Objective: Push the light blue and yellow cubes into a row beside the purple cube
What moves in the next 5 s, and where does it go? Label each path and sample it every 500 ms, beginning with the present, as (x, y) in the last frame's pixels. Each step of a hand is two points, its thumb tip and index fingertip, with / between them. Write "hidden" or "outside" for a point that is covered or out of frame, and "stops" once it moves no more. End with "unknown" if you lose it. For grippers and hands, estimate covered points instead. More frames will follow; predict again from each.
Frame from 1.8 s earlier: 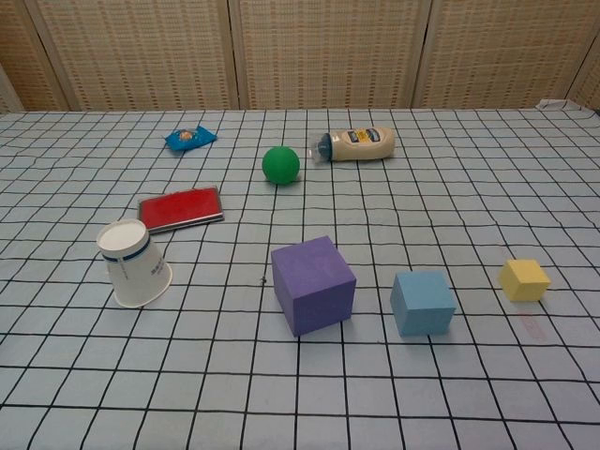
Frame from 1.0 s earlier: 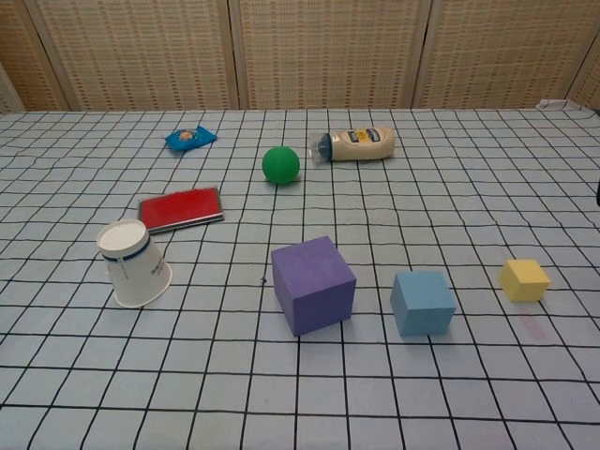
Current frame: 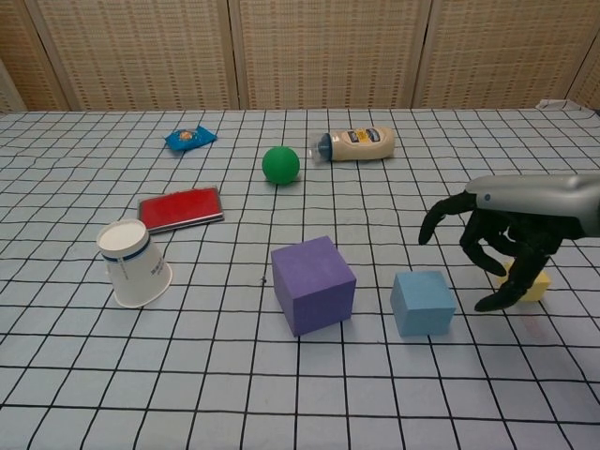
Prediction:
purple cube: (313, 285) (313, 285) (313, 285) (313, 285) (313, 285) (310, 286) (308, 287) (304, 288) (294, 288) (290, 288) (288, 288)
light blue cube: (423, 303) (423, 303) (428, 307) (409, 274) (378, 267) (370, 269) (368, 272) (364, 280) (354, 287) (348, 291) (345, 292)
five-fingered robot hand: (475, 307)/(422, 243) (458, 332)/(412, 273) (456, 325)/(427, 277) (431, 291)/(412, 244) (397, 282)/(380, 238) (390, 284)/(372, 239) (389, 287)/(370, 243) (386, 294)/(365, 250) (376, 301)/(355, 257) (369, 304)/(348, 261) (365, 306)/(344, 262)

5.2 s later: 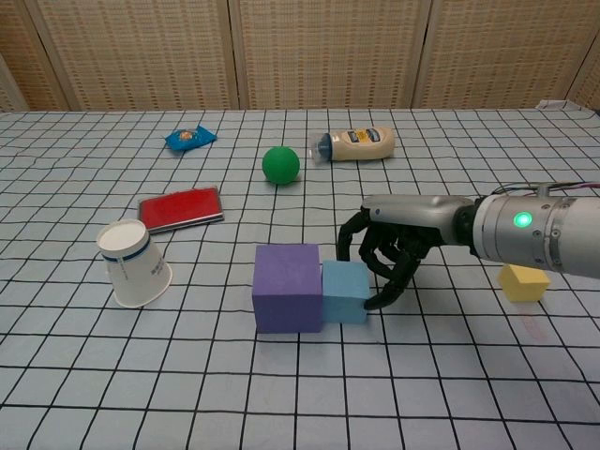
light blue cube: (344, 292) (344, 289) (343, 289) (338, 291) (331, 291) stops
five-fingered robot hand: (365, 306)/(343, 262) (376, 300)/(337, 251) (386, 269)/(360, 257) (392, 266)/(365, 279) (386, 273)/(356, 285) (439, 268)/(409, 235) (524, 287)/(471, 224) (547, 295)/(502, 243) (554, 303)/(513, 254) (553, 303)/(521, 262) (547, 296)/(526, 269)

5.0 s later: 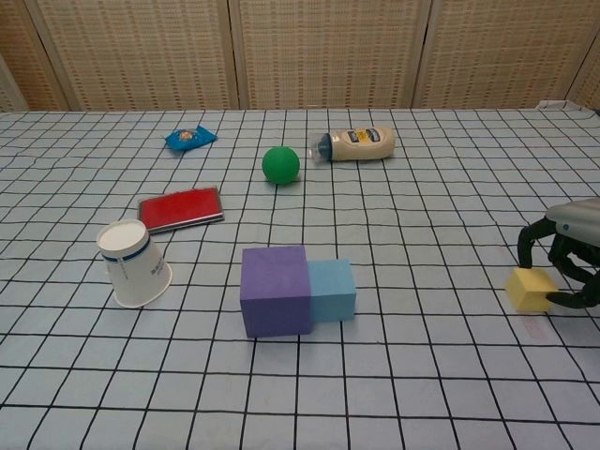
yellow cube: (531, 290) (500, 278) (433, 285) (398, 286) (378, 285) (369, 285) (365, 288) stops
five-fingered robot hand: (547, 296)/(526, 269) (516, 282)/(494, 256) (448, 290)/(428, 262) (411, 290)/(393, 264) (391, 288)/(374, 263) (380, 289)/(364, 264) (378, 291)/(358, 263) (384, 292)/(356, 259) (406, 291)/(384, 267) (413, 286)/(405, 291) (405, 297)/(387, 296)

